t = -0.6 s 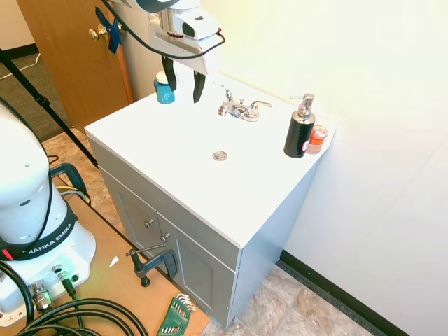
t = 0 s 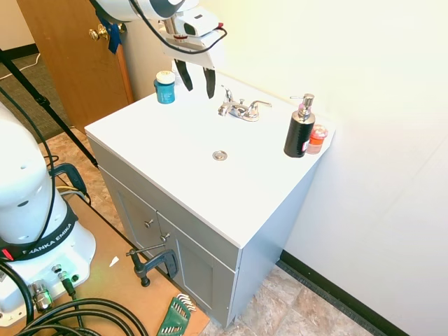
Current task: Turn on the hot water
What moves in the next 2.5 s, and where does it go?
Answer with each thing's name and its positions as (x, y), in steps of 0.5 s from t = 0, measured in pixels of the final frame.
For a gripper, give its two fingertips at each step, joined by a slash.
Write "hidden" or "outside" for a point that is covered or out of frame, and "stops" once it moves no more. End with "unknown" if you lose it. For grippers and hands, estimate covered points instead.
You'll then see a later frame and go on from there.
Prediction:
gripper: (211, 94)/(192, 87) (235, 82)/(218, 78) (236, 80)/(219, 77) (239, 88)/(224, 84) (233, 100)/(218, 94) (230, 110)/(215, 102)

